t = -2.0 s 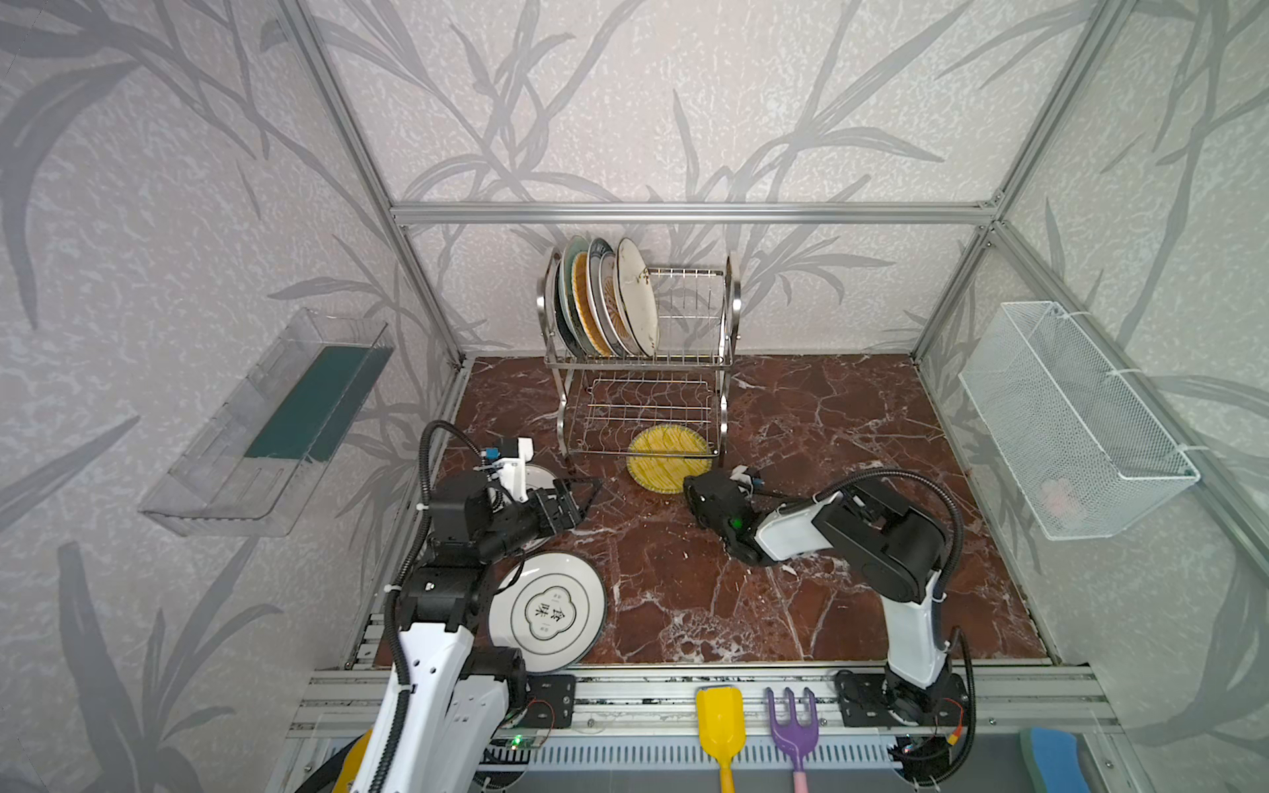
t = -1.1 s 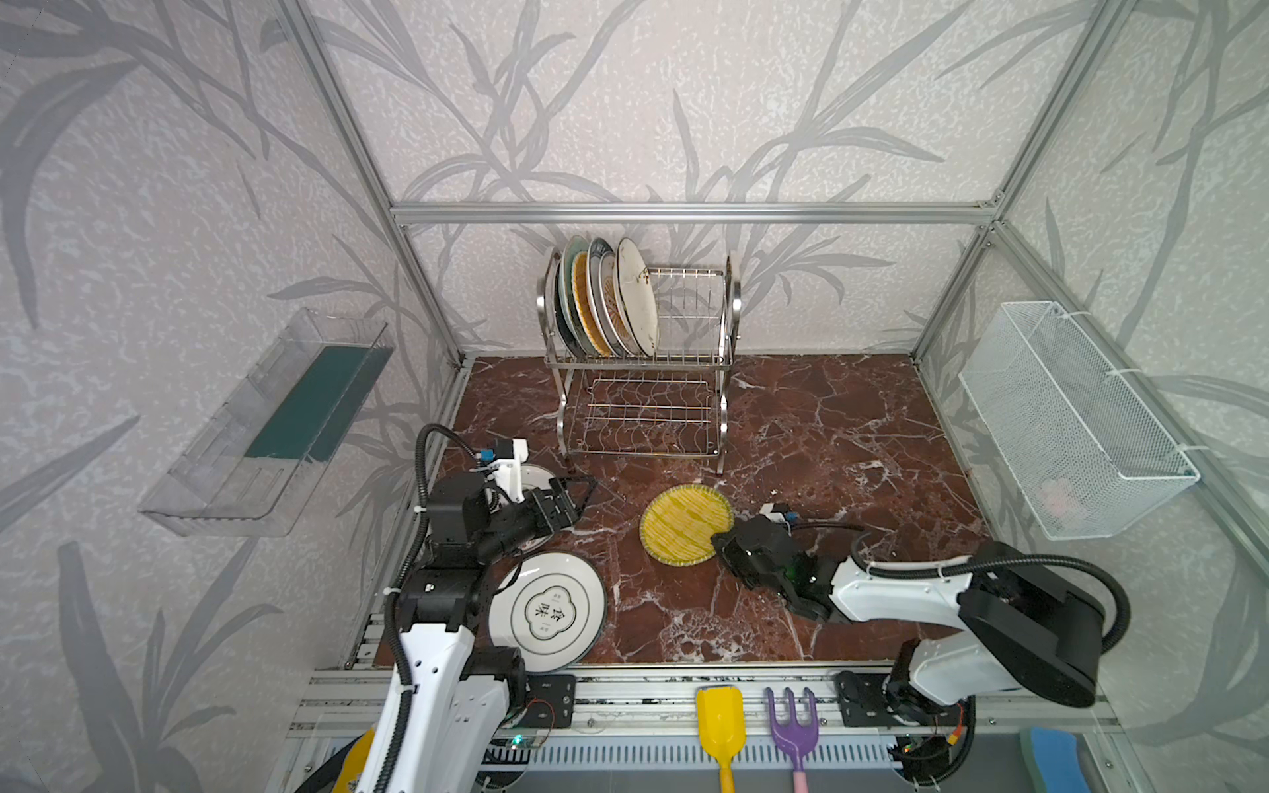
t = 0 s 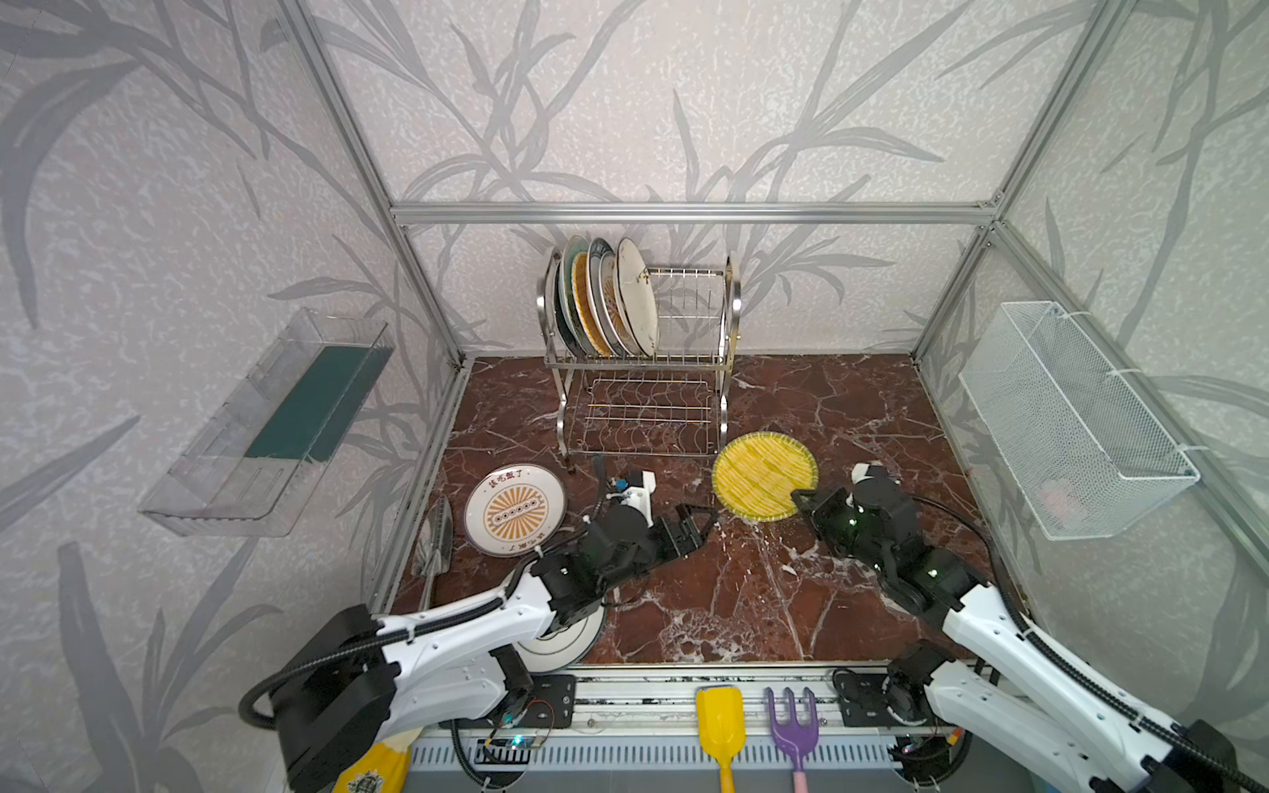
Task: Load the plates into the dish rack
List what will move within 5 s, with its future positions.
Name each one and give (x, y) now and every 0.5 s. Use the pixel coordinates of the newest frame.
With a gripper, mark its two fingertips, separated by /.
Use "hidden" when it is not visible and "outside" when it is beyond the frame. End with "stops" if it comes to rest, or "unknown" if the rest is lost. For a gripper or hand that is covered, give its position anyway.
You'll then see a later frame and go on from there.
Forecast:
yellow woven plate: (763, 476) (767, 472) (763, 478) (754, 471) (705, 466) (678, 385) (685, 293) (676, 256) hidden hidden hidden
robot's left gripper: (681, 527)/(714, 511) (726, 518)/(744, 499) (742, 506)/(748, 496) (744, 497)/(746, 496) (676, 500)/(678, 499) (656, 412)/(659, 412) (631, 292)/(635, 291) (650, 274)/(654, 275) stops
robot's right gripper: (794, 492)/(796, 496) (798, 489)/(799, 493) (795, 494)/(797, 498) (787, 478)/(802, 505) (797, 456)/(832, 471) (779, 486)/(812, 481) (774, 491)/(804, 473) (759, 502)/(787, 478) (749, 507)/(779, 482) stops

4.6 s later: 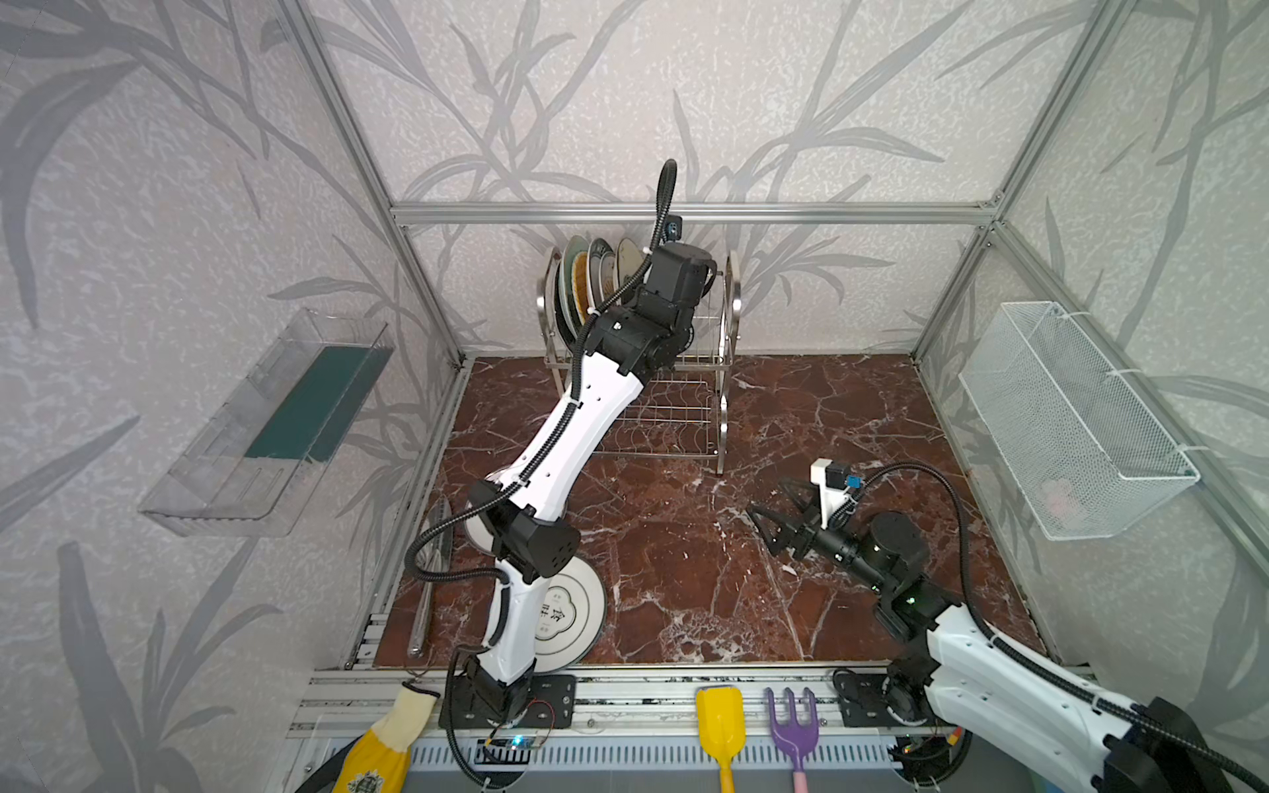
robot's left gripper: (651, 277)/(654, 277) (651, 282)/(654, 282) (653, 287)/(656, 287) (652, 292)/(655, 292) (653, 295)/(657, 295) (655, 305)/(662, 305) (652, 315)/(662, 315) (643, 293)/(661, 292) (589, 339)/(626, 336) (509, 477)/(553, 462) (512, 548)/(534, 514)
robot's right gripper: (747, 507)/(777, 482) (747, 507)/(776, 482) (746, 508)/(776, 483) (746, 508)/(776, 484) (745, 508)/(775, 484) (746, 508)/(776, 485) (746, 508)/(776, 485) (746, 507)/(777, 485) (747, 506)/(779, 484) (745, 507)/(777, 485) (721, 528)/(751, 497)

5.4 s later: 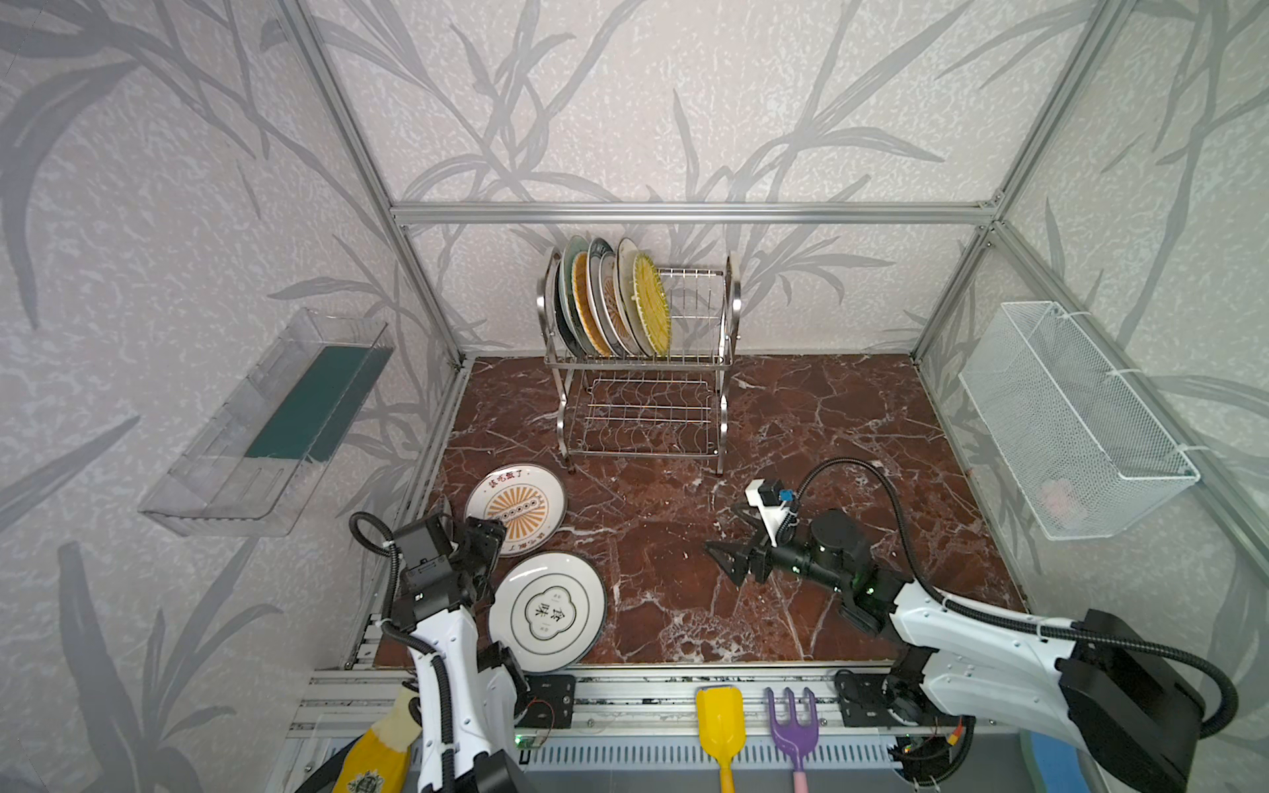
white plate with orange sunburst: (514, 508) (514, 508) (514, 508) (514, 508) (515, 506) (511, 501) (503, 495) (504, 476) (564, 475) (596, 480) (614, 482)
robot's left gripper: (488, 561)/(499, 522) (487, 570)/(495, 534) (490, 567)/(495, 538) (491, 560)/(494, 538) (491, 551)/(492, 534) (490, 547)/(491, 540) (483, 531)/(483, 530) (474, 512)/(474, 510) (529, 500)/(530, 498) (558, 499)/(559, 498) (574, 501)/(576, 499)
robot's right gripper: (702, 545)/(729, 509) (690, 558)/(713, 517) (684, 563)/(705, 521) (684, 562)/(706, 520) (685, 561)/(707, 518) (686, 560)/(708, 517) (688, 559)/(711, 516) (691, 545)/(721, 504) (679, 549)/(709, 495) (641, 557)/(657, 497) (625, 538)/(633, 501)

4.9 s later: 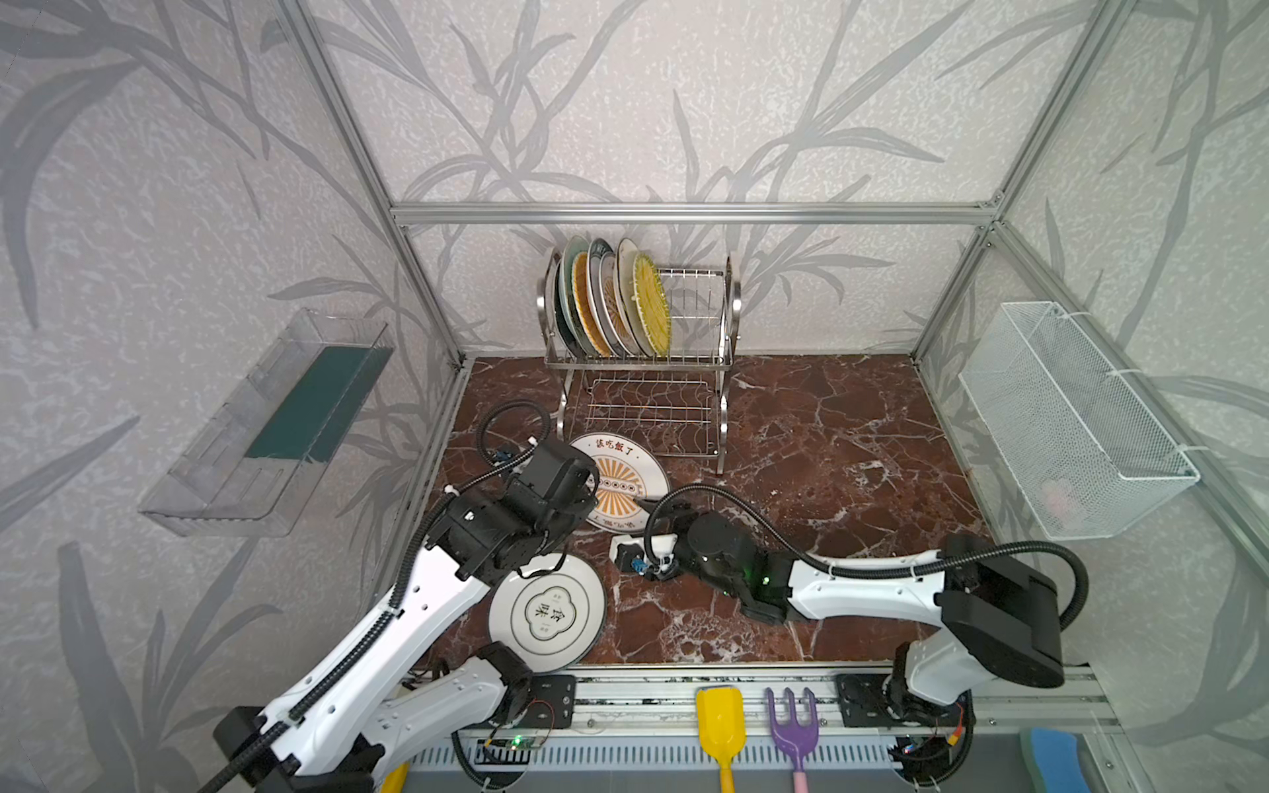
white plate with orange sunburst: (615, 482) (611, 485) (607, 488) (638, 450) (666, 341) (669, 314) (672, 286) (674, 273) (673, 282) (672, 290) (673, 296)
robot's left gripper: (575, 500)/(576, 499) (571, 503)/(572, 502) (552, 509)/(586, 478) (490, 484)/(543, 473) (512, 497)/(568, 508) (533, 515)/(582, 532) stops
robot's right gripper: (627, 542)/(636, 499) (622, 526)/(625, 510) (621, 521)/(623, 515) (652, 493)/(655, 487) (671, 396)/(676, 390) (672, 286)/(679, 285) (655, 288)/(661, 287) (669, 287)/(675, 287) (665, 299)/(671, 298) (664, 307)/(670, 306) (664, 312)/(674, 310)

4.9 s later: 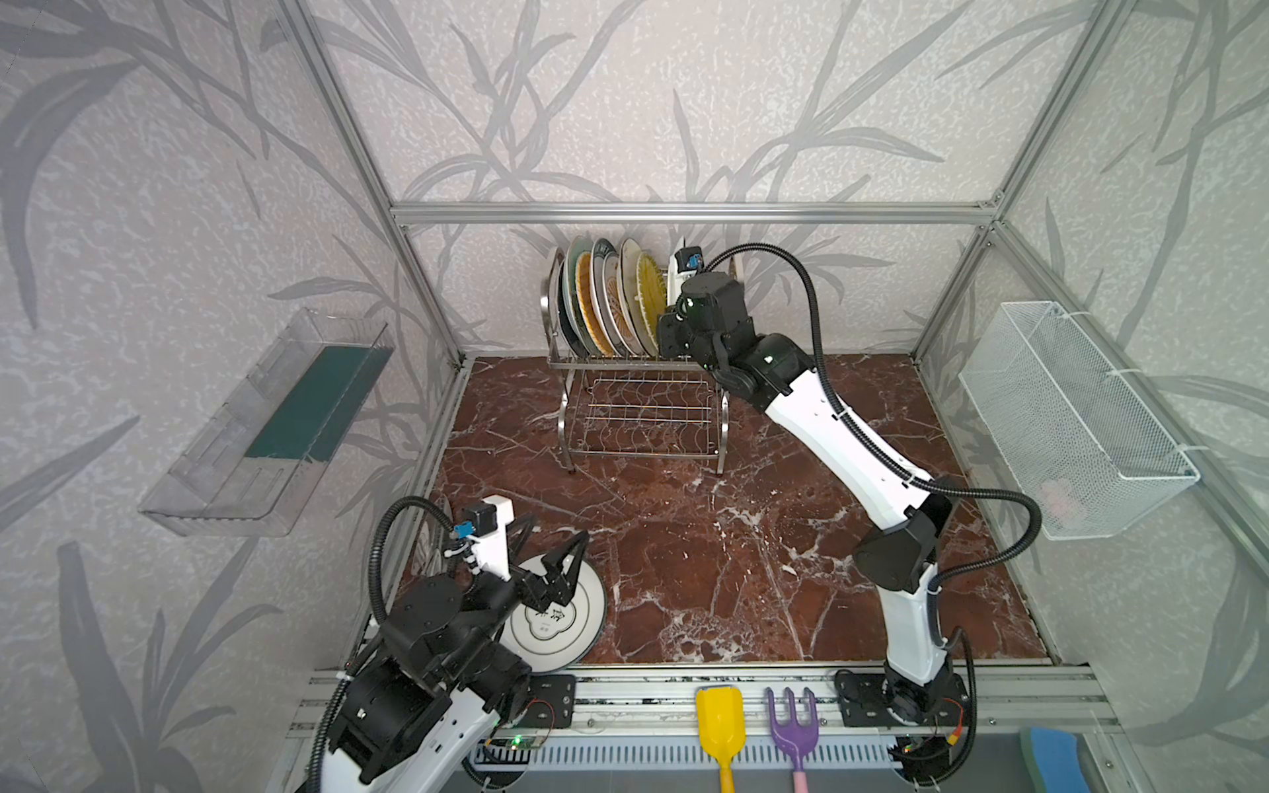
robot's left gripper: (541, 516)/(589, 533) (540, 515)/(589, 532) (539, 515)/(588, 531) (544, 517)/(593, 528) (510, 569)/(559, 540) (481, 599)/(518, 549) (485, 622)/(507, 565) (496, 622)/(516, 566) (473, 619)/(493, 561) (463, 635)/(473, 575) (487, 632)/(496, 574)
robot's right gripper: (665, 311)/(672, 310) (655, 304)/(676, 301) (645, 307)/(676, 303) (659, 318)/(700, 311) (728, 436)/(777, 422) (735, 521)/(777, 504) (724, 539)/(763, 520) (720, 538)/(758, 519) stops

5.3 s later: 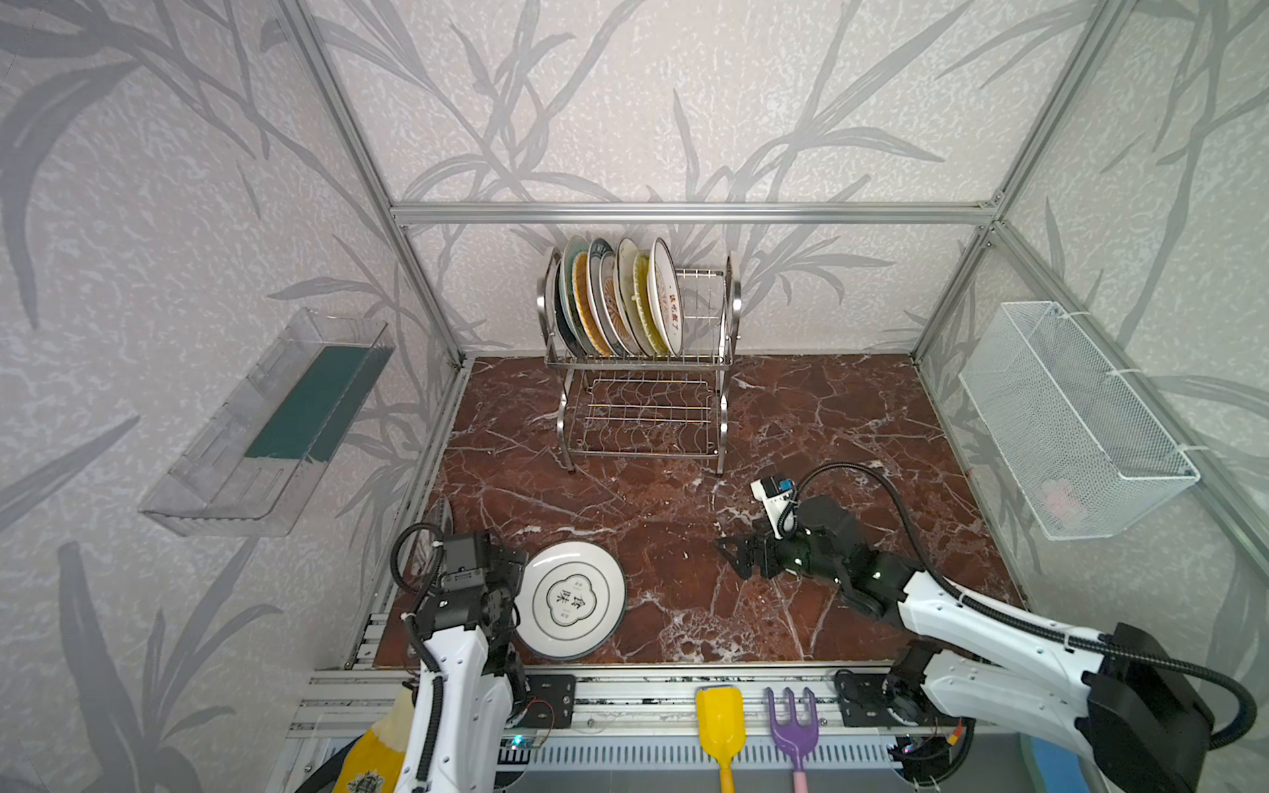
white plate with dark rim and flower outline: (569, 599) (609, 581) (623, 575) (623, 575) (623, 575) (635, 569) (643, 561) (644, 545) (637, 519) (623, 492) (623, 470)
robot's left gripper: (507, 616)/(518, 560) (548, 588)/(569, 538) (553, 573)/(585, 531) (559, 592)/(579, 570) (575, 594)/(589, 578) (590, 586)/(600, 575) (599, 579)/(604, 574) (604, 568)/(605, 567) (594, 534)/(595, 533) (579, 500)/(581, 499) (579, 478)/(580, 477)
robot's right gripper: (715, 544)/(751, 525) (715, 545)/(751, 526) (718, 543)/(753, 526) (716, 544)/(751, 526) (714, 544)/(748, 525) (714, 544)/(748, 525) (710, 547)/(741, 527) (699, 553)/(723, 532) (700, 551)/(722, 526) (688, 549)/(720, 495) (644, 548)/(661, 491)

